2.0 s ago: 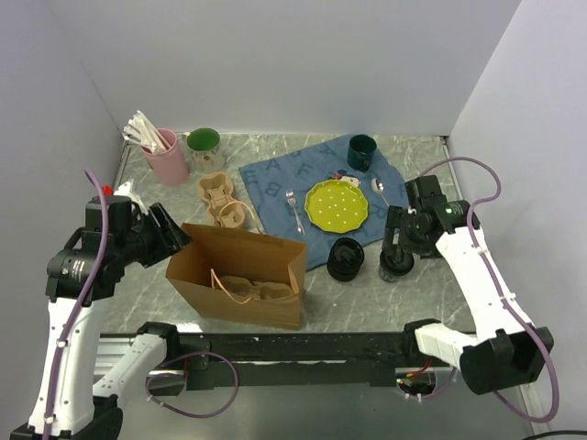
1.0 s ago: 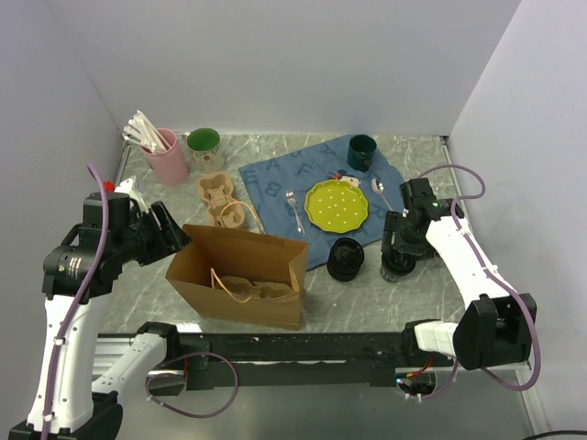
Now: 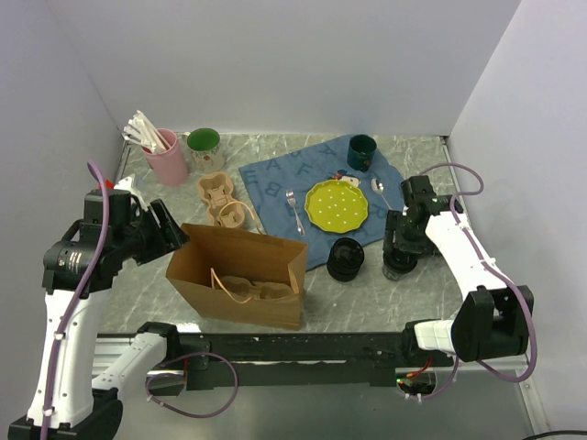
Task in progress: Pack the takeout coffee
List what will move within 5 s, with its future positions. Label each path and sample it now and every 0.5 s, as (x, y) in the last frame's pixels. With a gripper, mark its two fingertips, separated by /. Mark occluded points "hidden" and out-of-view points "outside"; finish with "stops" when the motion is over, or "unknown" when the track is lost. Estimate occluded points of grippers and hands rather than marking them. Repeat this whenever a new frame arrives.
brown paper bag: (239, 275) (239, 275) (238, 274) (240, 274) (253, 272) (262, 278) (264, 288) (260, 277) (259, 276) (260, 284) (258, 282)
black lidded coffee cup: (398, 263) (353, 254) (307, 245) (267, 244) hidden hidden hidden hidden hidden hidden hidden
robot's left gripper: (166, 248)/(188, 238) (168, 246)/(188, 237) (169, 231)/(188, 223) (185, 225)/(186, 225) (198, 225)/(198, 225) (197, 248)/(208, 245) (201, 261)/(204, 261) (202, 241)/(202, 241) (199, 255)/(202, 256) (189, 282)/(203, 284) (183, 277)/(198, 279)
robot's right gripper: (389, 254)/(414, 258) (377, 199)/(405, 200) (335, 220)/(352, 204) (263, 240)/(281, 215) (267, 281)/(280, 248) (289, 300)/(296, 269) (288, 310)/(296, 278) (274, 287)/(286, 258) (279, 284)/(291, 256) (281, 308)/(291, 279) (275, 300)/(284, 271)

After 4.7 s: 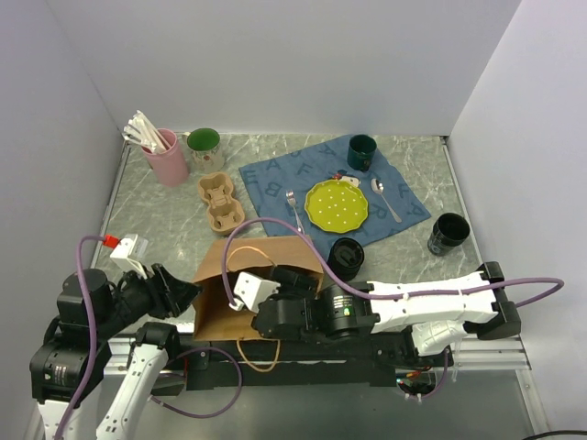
robot's left gripper: (187, 284)/(201, 286) (181, 281)/(197, 283) (188, 276)/(196, 276) (199, 274)/(199, 274) (196, 281)/(196, 281) (198, 290)/(198, 290) (199, 293)/(199, 293) (201, 294)/(201, 294) (201, 299)/(201, 299) stops
robot's right gripper: (280, 308)/(290, 279) (276, 291)/(285, 263) (272, 292)/(280, 263) (271, 291)/(270, 262) (274, 286)/(271, 259) (286, 285)/(283, 259) (286, 280)/(285, 254) (287, 282)/(285, 257) (287, 283)/(285, 257) (285, 281)/(284, 256) (282, 278)/(280, 253)

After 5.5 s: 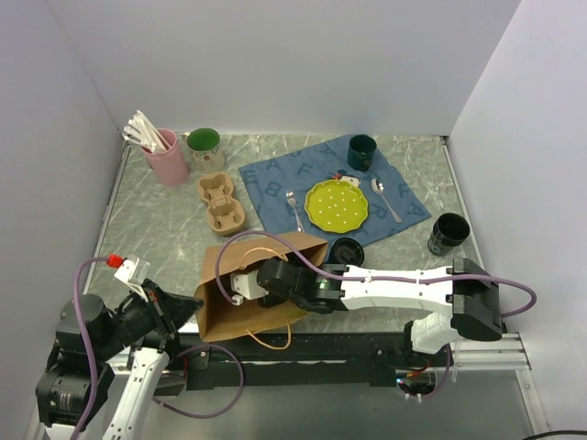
brown paper bag: (260, 285) (258, 282) (255, 279) (253, 278) (252, 278) (252, 278) (254, 279) (256, 278) (257, 276) (259, 273) (260, 269)
robot's left gripper: (202, 300)/(202, 300) (201, 296)/(201, 296) (200, 294)/(200, 294) (198, 294)/(198, 294) (198, 293)/(198, 293) (198, 292)/(198, 292) (199, 291)/(199, 291) (199, 289)/(199, 289) (200, 285)/(200, 285) (201, 280)/(201, 280) (202, 276)/(202, 276)
robot's right gripper: (281, 275)/(279, 250) (279, 271)/(277, 246) (274, 268)/(273, 244) (270, 267)/(270, 243) (270, 269)/(271, 241) (271, 271)/(271, 240) (275, 274)/(274, 242) (280, 279)/(277, 247) (284, 285)/(281, 253) stops

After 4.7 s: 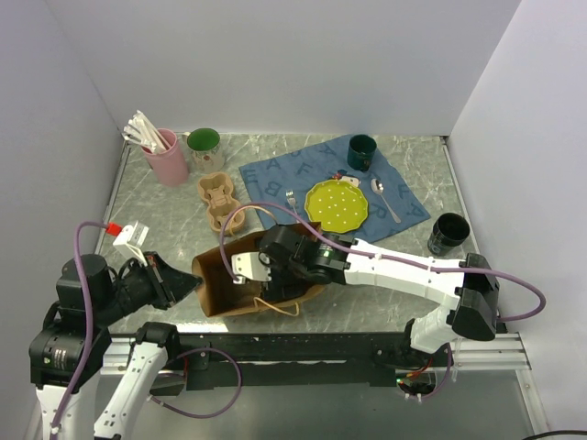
brown paper bag: (260, 271) (260, 267) (261, 264) (261, 262) stops
robot's left gripper: (201, 278)/(201, 278) (203, 273)/(203, 273) (203, 263)/(203, 263) (204, 261)/(204, 261) (202, 256)/(203, 256) (195, 253)/(205, 250) (181, 237)/(200, 230) (141, 194)/(171, 175) (139, 146)/(164, 127) (117, 133)/(128, 123) (115, 132)/(122, 125)
robot's right gripper: (283, 284)/(279, 252) (284, 286)/(280, 255) (280, 280)/(277, 249) (274, 269)/(272, 237) (272, 256)/(273, 225) (274, 234)/(281, 203) (282, 208)/(294, 180) (300, 210)/(327, 179) (363, 250)/(384, 224) (337, 241)/(364, 220) (323, 232)/(352, 211)

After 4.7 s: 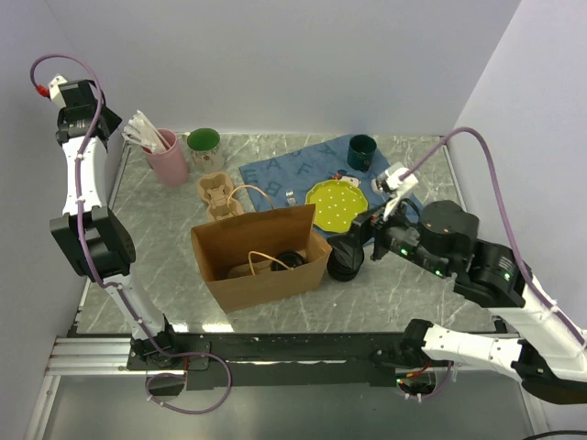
white wrapped straw: (146, 143) (146, 143) (146, 143) (145, 142) (139, 135) (134, 119) (177, 111) (212, 190) (219, 212) (221, 241) (224, 271)
robot's left gripper: (106, 128)/(114, 120) (118, 135)/(124, 129) (121, 139)/(126, 133) (124, 135)/(124, 135) (116, 125)/(116, 125) (91, 81)/(91, 81) (122, 98)/(122, 98) (178, 182)/(178, 182) (182, 196)/(182, 196) (188, 205)/(188, 205) (193, 229)/(193, 228)
robot's right gripper: (327, 236)/(355, 215) (324, 231)/(353, 209) (322, 227)/(352, 206) (322, 226)/(352, 204) (332, 225)/(362, 203) (360, 235)/(388, 215) (376, 252)/(402, 229) (381, 253)/(408, 230) (380, 254)/(406, 231) (384, 258)/(410, 236) (389, 259)/(414, 238)

